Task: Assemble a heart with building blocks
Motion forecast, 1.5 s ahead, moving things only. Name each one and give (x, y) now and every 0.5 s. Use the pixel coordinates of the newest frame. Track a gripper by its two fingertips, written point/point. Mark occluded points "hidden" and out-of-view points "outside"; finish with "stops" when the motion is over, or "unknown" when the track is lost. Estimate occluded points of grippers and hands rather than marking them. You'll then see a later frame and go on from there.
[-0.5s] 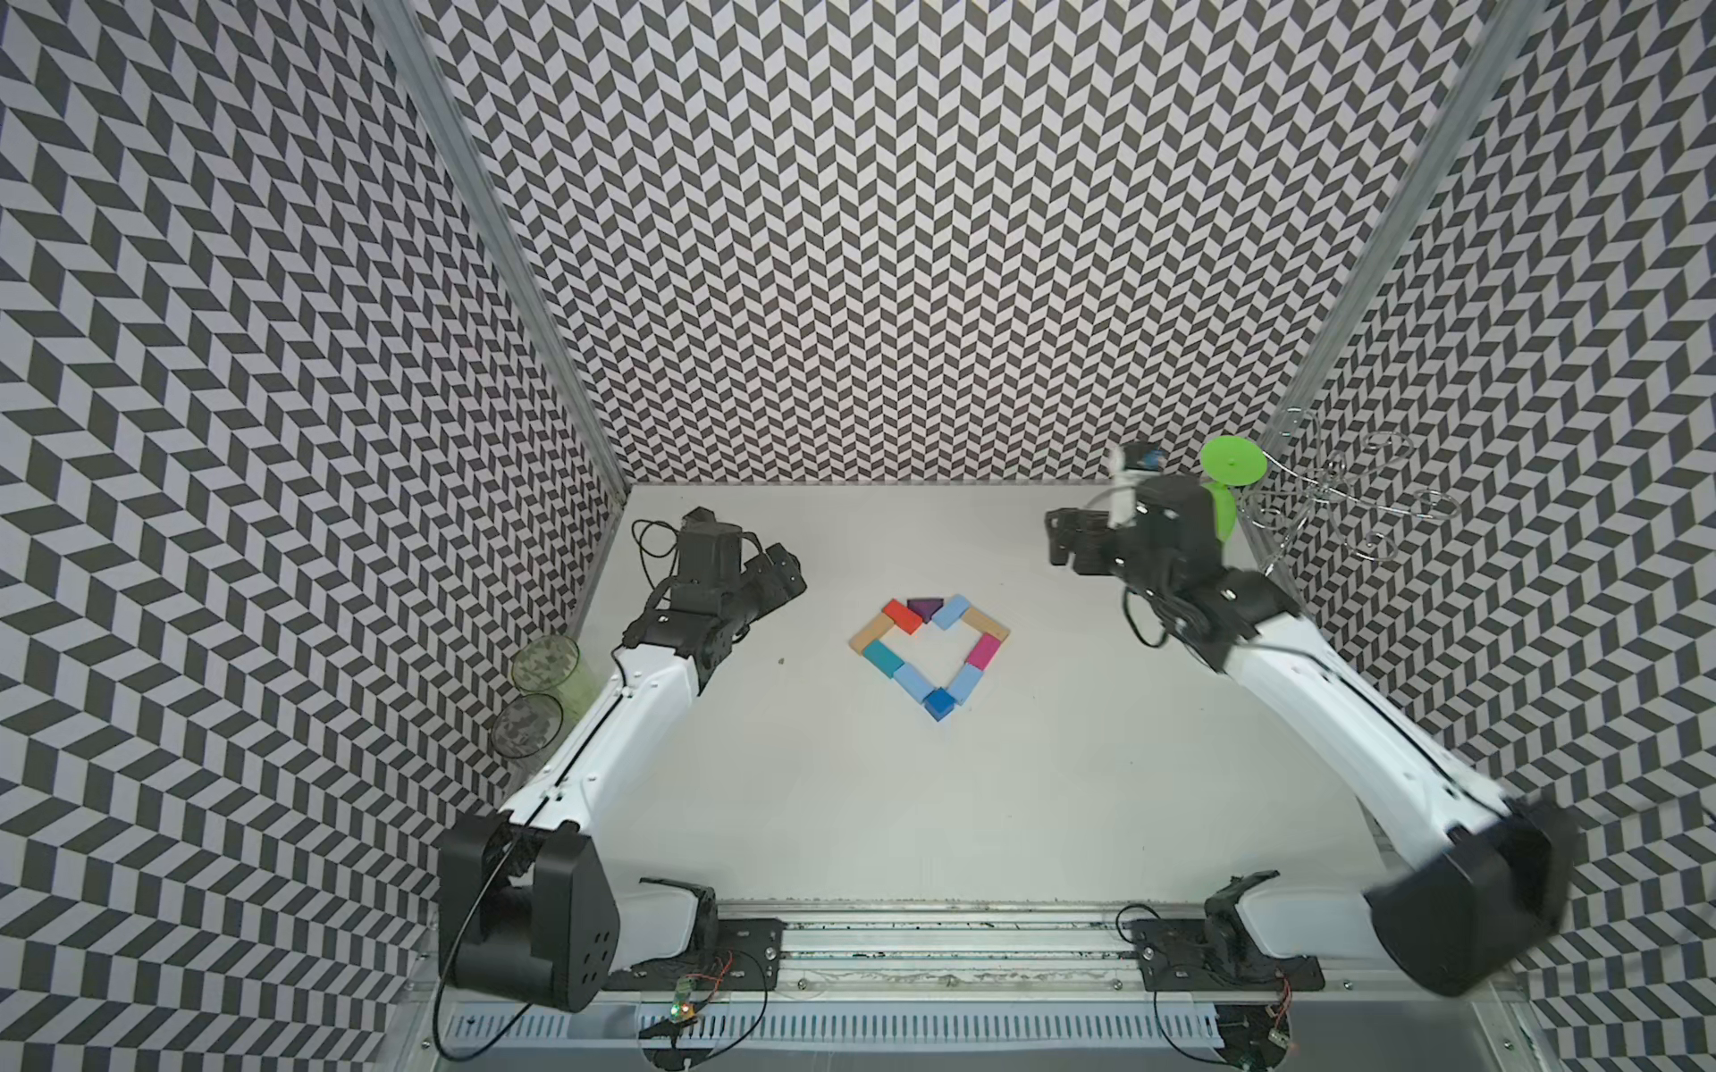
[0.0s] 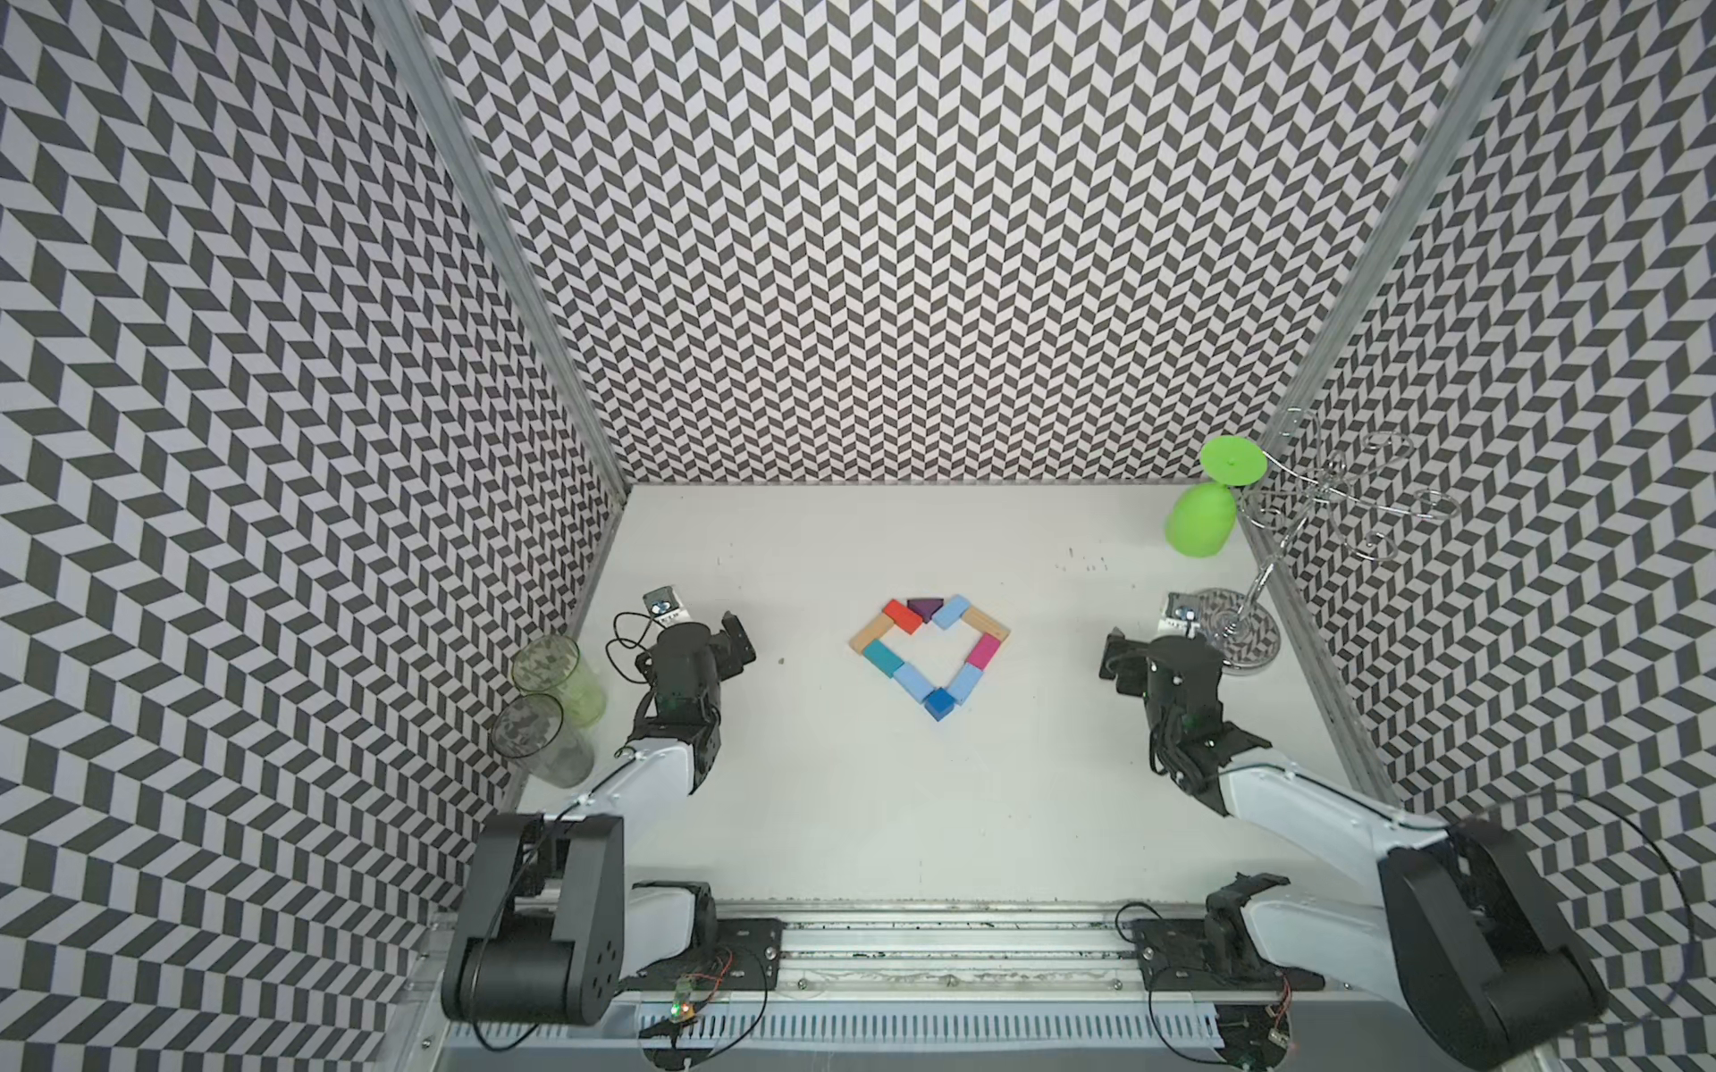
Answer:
robot's right gripper: (1118, 632)/(1188, 642) (1125, 607)/(1193, 615) (1127, 628)/(1194, 628) (1129, 604)/(1197, 604)

